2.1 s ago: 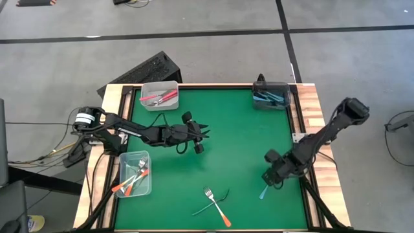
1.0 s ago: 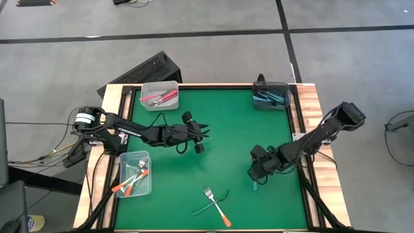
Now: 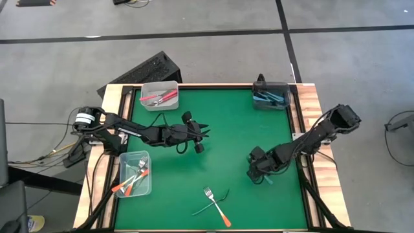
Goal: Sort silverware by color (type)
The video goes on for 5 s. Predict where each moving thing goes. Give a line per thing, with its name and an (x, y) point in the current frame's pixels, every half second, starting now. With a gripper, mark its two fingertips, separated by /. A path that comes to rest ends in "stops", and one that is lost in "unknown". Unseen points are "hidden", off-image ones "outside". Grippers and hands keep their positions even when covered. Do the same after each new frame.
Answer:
blue-handled utensil: (260, 172) (265, 139) hidden hidden hidden (267, 99) stops
robot's left gripper: (208, 126)/(210, 129) (208, 125)/(210, 129) (208, 126)/(209, 129) (204, 127)/(206, 131) (202, 127)/(204, 130) (206, 132)/(207, 136) (206, 131)/(207, 134) (204, 155)/(204, 158) (202, 173)/(203, 182) (204, 181)/(203, 190) (206, 181)/(205, 189)
robot's right gripper: (256, 165)/(257, 164) (259, 142)/(259, 141) (264, 100)/(264, 99) (263, 86)/(263, 86) (266, 90)/(269, 86) (250, 114)/(253, 109) (236, 156)/(236, 150) (232, 164)/(232, 157) (231, 158)/(232, 152) stops

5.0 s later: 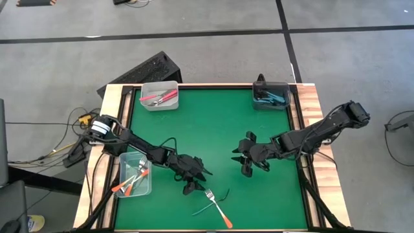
orange-handled fork: (219, 208) (219, 208) (219, 208) (201, 188) (153, 175) (144, 175) (138, 176) (139, 177) (139, 174) stops
blue-handled fork: (212, 204) (212, 204) (212, 204) (211, 199) (207, 192) (207, 192) (207, 192) (207, 192) (207, 192) (207, 192) (210, 184)
robot's left gripper: (206, 181)/(205, 189) (208, 186)/(208, 194) (207, 191)/(207, 193) (194, 177)/(194, 177) (151, 154)/(151, 154) (143, 155)/(143, 155) (132, 161)/(132, 161) (135, 149)/(134, 153) (153, 141)/(153, 151) (182, 138)/(184, 149) (183, 135)/(186, 145)
robot's right gripper: (232, 159)/(233, 152) (231, 159)/(233, 152) (233, 159)/(234, 153) (232, 151)/(233, 147) (231, 145)/(233, 141) (229, 142)/(231, 138) (229, 143)/(231, 139) (227, 149)/(229, 143) (213, 172)/(213, 165) (218, 197)/(215, 190) (218, 185)/(217, 181)

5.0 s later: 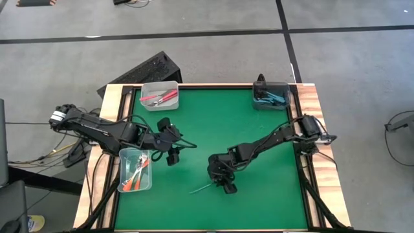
blue-handled fork: (210, 184) (221, 172) (227, 156) (233, 139) (244, 120) (267, 93) stops
robot's left gripper: (183, 135)/(186, 145) (182, 135)/(185, 145) (181, 134)/(184, 145) (180, 132)/(184, 142) (181, 131)/(185, 140) (183, 132)/(187, 141) (183, 129)/(188, 138) (178, 130)/(182, 141) (169, 136)/(170, 140) (172, 134)/(172, 134) (170, 129)/(170, 129)
robot's right gripper: (218, 185)/(217, 181) (227, 173)/(227, 170) (227, 167)/(226, 161) (233, 161)/(233, 160) (246, 117)/(246, 117) (267, 92)/(267, 91) (260, 95)/(263, 90) (229, 124)/(230, 122) (221, 141)/(221, 140) (236, 132)/(236, 132) (254, 127)/(254, 127)

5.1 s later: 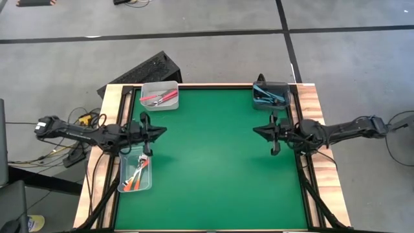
robot's left gripper: (167, 129)/(167, 129) (160, 128)/(160, 128) (160, 131)/(160, 131) (160, 134)/(160, 134) (161, 141)/(161, 141) (161, 137)/(161, 137) stops
robot's right gripper: (254, 129)/(254, 128) (255, 134)/(255, 133) (255, 135)/(255, 134) (263, 133)/(263, 132) (263, 135)/(263, 135) (261, 137)/(261, 136) stops

